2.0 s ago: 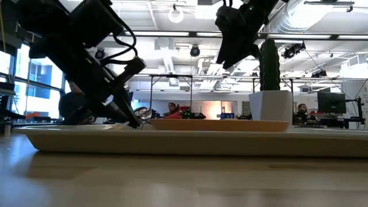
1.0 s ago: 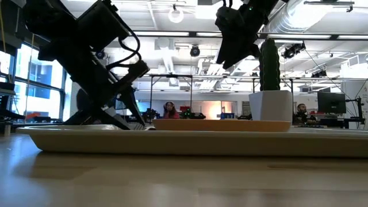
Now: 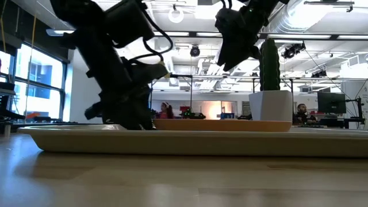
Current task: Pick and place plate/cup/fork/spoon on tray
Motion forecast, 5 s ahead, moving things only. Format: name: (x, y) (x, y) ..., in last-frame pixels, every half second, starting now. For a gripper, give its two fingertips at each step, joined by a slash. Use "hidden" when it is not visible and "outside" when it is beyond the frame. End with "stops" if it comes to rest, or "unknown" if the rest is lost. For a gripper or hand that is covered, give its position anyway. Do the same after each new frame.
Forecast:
spoon with orange handle: (147, 129) (146, 129) (127, 91) (144, 65) (155, 48) (154, 45) (154, 42) (154, 42) (157, 44) (162, 45) (164, 46)
robot's left gripper: (143, 136)/(151, 133) (142, 138)/(143, 137) (142, 94)/(142, 94) (153, 57)/(153, 57) (157, 48)/(157, 48) (156, 45)/(156, 45) (153, 41)/(153, 41) (154, 45)/(154, 45) (153, 50)/(153, 50) (160, 47)/(160, 47) (165, 43)/(165, 43)
robot's right gripper: (219, 66)/(224, 71) (218, 66)/(224, 71) (206, 51)/(209, 59) (186, 27)/(192, 39) (176, 34)/(182, 46) (177, 40)/(183, 49) (180, 39)/(186, 48) (180, 38)/(186, 47) (180, 33)/(185, 43) (181, 36)/(186, 45) (183, 40)/(186, 45)

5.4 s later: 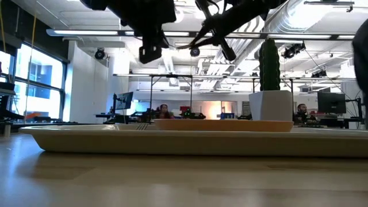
spoon with orange handle: (165, 47) (177, 72) (191, 58) (191, 56) (190, 54) (190, 52) (190, 57) (165, 72) (131, 103) (134, 121) (133, 125)
beige tray: (201, 141) (201, 141) (201, 141) (201, 141) (201, 141) (201, 141) (201, 141) (201, 141) (201, 141) (206, 141) (210, 141)
robot's left gripper: (169, 43)/(169, 45) (185, 44)/(190, 44) (190, 28)/(193, 17) (199, 41)/(201, 29) (199, 59)/(201, 49) (200, 56)/(202, 46) (205, 63)/(205, 61) (193, 70)/(193, 70) (144, 109)/(144, 109) (146, 128)/(146, 128) (144, 134)/(146, 132)
robot's right gripper: (188, 48)/(188, 48) (206, 68)/(206, 68) (217, 56)/(217, 56) (217, 53)/(217, 53) (217, 52)/(217, 52) (216, 50)/(216, 50) (216, 51)/(216, 51) (219, 59)/(221, 62) (225, 60)/(229, 65) stops

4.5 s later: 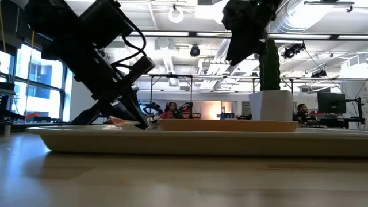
spoon with orange handle: (134, 121) (133, 125) (143, 127) (149, 128) stops
orange cup: hidden hidden hidden hidden hidden hidden hidden hidden (177, 53) (253, 52) (260, 77)
robot's left gripper: (146, 128)/(146, 128) (144, 134)/(146, 132) (141, 126)/(150, 117) (121, 107)/(129, 98) outside outside outside outside (165, 50)/(165, 50) (235, 54)/(236, 54) (251, 86)/(252, 86)
robot's right gripper: (228, 61)/(231, 66) (227, 60)/(231, 65) (227, 60)/(231, 65) (224, 57)/(228, 62) (207, 47)/(213, 55) (184, 52)/(193, 62) (185, 11)/(194, 23) (228, 1)/(236, 9) (267, 5)/(274, 10) outside outside

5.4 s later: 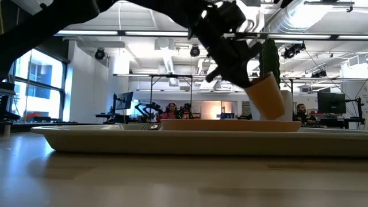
orange cup: (265, 97) (263, 105) (262, 109) stops
robot's left gripper: (249, 89)/(249, 89) (249, 98)/(249, 98) (246, 99)/(251, 97) (243, 100)/(251, 95) (236, 54)/(245, 46) (191, 27)/(195, 19) (142, 17)/(142, 16) (116, 37)/(116, 37) (103, 47)/(103, 47) (97, 47)/(97, 47) (91, 50)/(91, 50)
robot's right gripper: (275, 5)/(281, 9) (275, 6)/(281, 10) (275, 6)/(281, 10) (275, 6)/(281, 10) outside outside outside (293, 18)/(293, 18) (293, 31)/(293, 31) (300, 36)/(300, 36) (304, 37)/(304, 37)

